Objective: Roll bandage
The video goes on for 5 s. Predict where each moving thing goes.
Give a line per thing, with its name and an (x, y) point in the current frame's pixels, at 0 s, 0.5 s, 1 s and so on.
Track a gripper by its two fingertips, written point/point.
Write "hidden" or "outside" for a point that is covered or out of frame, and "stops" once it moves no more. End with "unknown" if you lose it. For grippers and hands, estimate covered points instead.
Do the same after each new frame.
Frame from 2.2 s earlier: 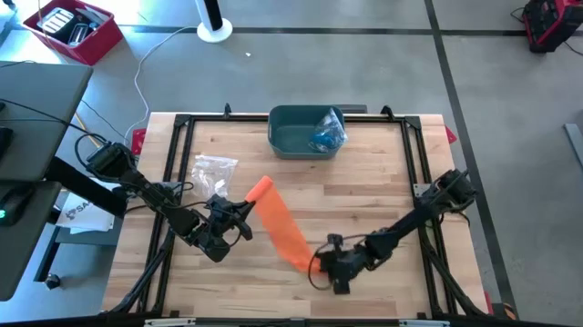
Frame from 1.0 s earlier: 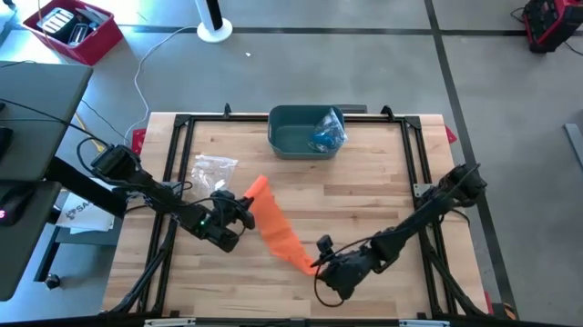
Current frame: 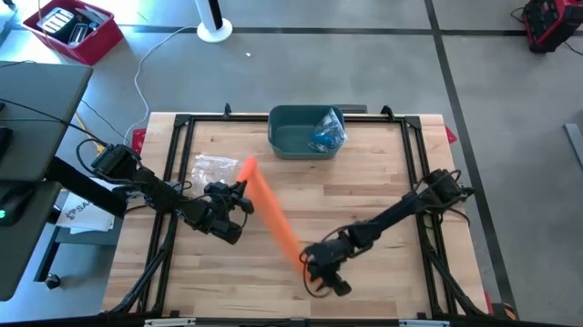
orange bandage: (271, 213) (263, 191) (253, 167) (288, 191) (300, 192) (303, 178) (313, 208) (302, 230) (298, 241) (300, 245) (302, 247)
robot's left gripper: (245, 181)/(245, 181) (243, 178)/(244, 178) (257, 182)/(258, 182) (293, 214)/(293, 214) (275, 179)/(276, 179) (293, 187)/(293, 188) (304, 218)/(304, 218) (291, 228)/(291, 229) (287, 248)/(287, 249) (290, 256)/(290, 257) (293, 260)/(293, 261)
robot's right gripper: (317, 291)/(311, 284) (341, 302)/(335, 294) (342, 280)/(338, 271) (355, 275)/(353, 265) (362, 272)/(362, 261) (361, 271)/(360, 261) (363, 270)/(364, 260) (351, 289)/(346, 278) (336, 272)/(334, 257) (325, 265)/(325, 249) (320, 267)/(318, 251)

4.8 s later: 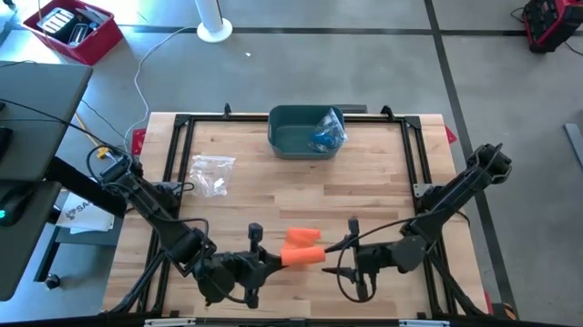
robot's left gripper: (291, 259)/(291, 260) (294, 254)/(294, 259) (300, 249)/(301, 254) (299, 262)/(299, 263) (299, 254)/(301, 263) (299, 260)/(299, 261) (296, 258)/(296, 264) (296, 259)/(297, 266) (298, 267)/(298, 268) (300, 268)/(300, 269) (294, 209)/(294, 210)
robot's right gripper: (322, 268)/(320, 253) (316, 256)/(316, 252) (319, 255)/(319, 253) (320, 268)/(319, 259) (320, 253)/(320, 251) (321, 264)/(321, 255) (316, 263)/(316, 261) (313, 255)/(313, 253) (333, 262)/(335, 251) (360, 281)/(362, 269) (339, 280)/(336, 267)

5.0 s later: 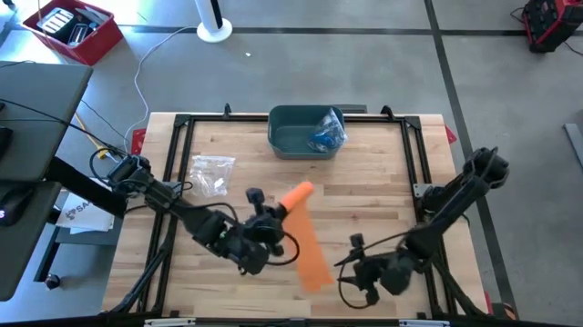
orange bandage: (304, 237) (293, 229) (283, 221) (285, 224) (294, 233) (290, 233) (287, 233) (287, 233) (288, 233) (298, 232) (310, 232)
robot's left gripper: (291, 206)/(291, 207) (266, 188)/(267, 188) (259, 191)/(259, 191) (257, 193)/(257, 194) (257, 194)/(258, 195) (247, 192)/(248, 192) (235, 184)/(236, 185) (226, 174)/(227, 174) (221, 173)/(221, 174) (225, 193)/(225, 193) (243, 219)/(243, 219)
robot's right gripper: (338, 280)/(335, 267) (320, 273)/(317, 262) (309, 254)/(306, 246) (323, 276)/(323, 276) (347, 306)/(347, 306) (335, 293)/(335, 293) (360, 322)/(360, 322) outside outside (398, 314)/(398, 314) (403, 262)/(403, 262)

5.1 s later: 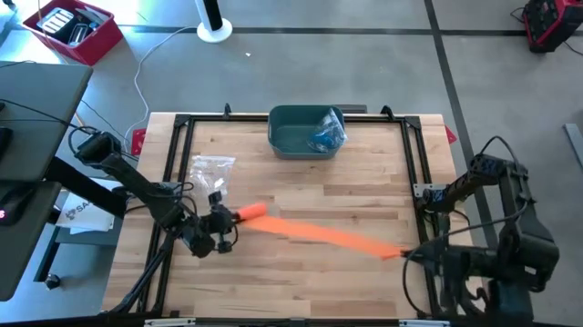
orange bandage: (312, 232) (301, 226) (295, 225) (312, 228) (323, 218) (330, 233) (325, 258) (318, 271) (298, 264) (292, 234) (304, 229)
robot's left gripper: (244, 217)/(245, 218) (233, 190)/(233, 190) (217, 172)/(217, 173) (239, 206)/(239, 206) (252, 242)/(252, 242) (261, 300)/(261, 300) outside outside (263, 289)/(263, 290) (269, 234)/(269, 234) (272, 198)/(273, 198)
robot's right gripper: (402, 256)/(402, 256) (399, 286)/(399, 286) (394, 310)/(394, 310) (402, 268)/(402, 268) (401, 189)/(401, 189) (403, 133)/(403, 133) (397, 157)/(397, 157) (372, 200)/(372, 200) (349, 231)/(349, 231) (342, 261)/(342, 261) (355, 323)/(355, 323)

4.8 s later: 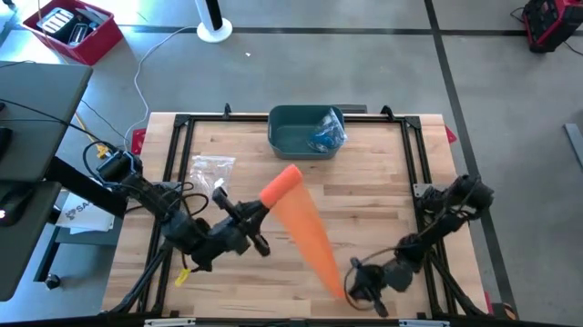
orange bandage: (302, 224) (308, 236) (317, 247) (328, 249) (336, 238) (344, 235) (337, 256) (327, 275) (320, 281) (316, 278) (313, 272)
robot's left gripper: (275, 199)/(275, 199) (268, 196)/(268, 196) (262, 192)/(262, 192) (273, 218)/(273, 218) (286, 252)/(286, 252) (298, 300)/(298, 300) (296, 321)/(295, 321) outside outside (296, 324)/(296, 324) (296, 321)/(295, 321)
robot's right gripper: (344, 300)/(344, 300) outside outside (403, 313)/(403, 313) (389, 217)/(389, 217) (388, 156)/(388, 156) (383, 164)/(383, 164) (350, 205)/(350, 205) (337, 231)/(337, 231) (324, 221)/(324, 219) (322, 224)/(319, 211)

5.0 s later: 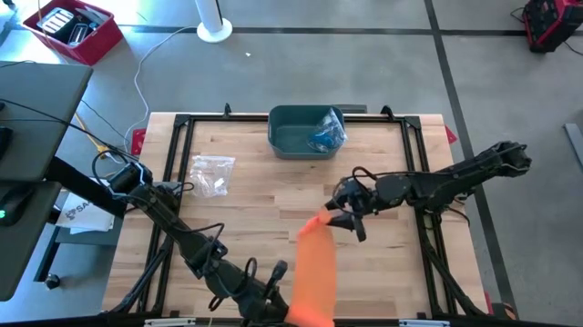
orange bandage: (313, 272) (314, 277) (313, 298) (312, 298) (318, 282) (321, 275) (318, 274) (314, 270) (331, 274) (344, 274) (341, 262)
robot's left gripper: (296, 321)/(295, 321) (297, 317)/(297, 318) (297, 315)/(297, 315) (301, 302)/(301, 302) (306, 292)/(306, 292) (310, 280)/(310, 280) (309, 281)/(309, 282) (306, 273)/(305, 281) (285, 258)/(285, 268) (313, 287)/(312, 297) (319, 270)/(320, 284)
robot's right gripper: (322, 224)/(319, 211) (321, 232)/(318, 220) (320, 235)/(316, 222) (333, 249)/(330, 234) (355, 297)/(352, 280) (342, 291)/(345, 275) (334, 295)/(336, 278) (330, 283)/(330, 282) (346, 283)/(346, 283) (363, 275)/(363, 275) (357, 266)/(356, 265)

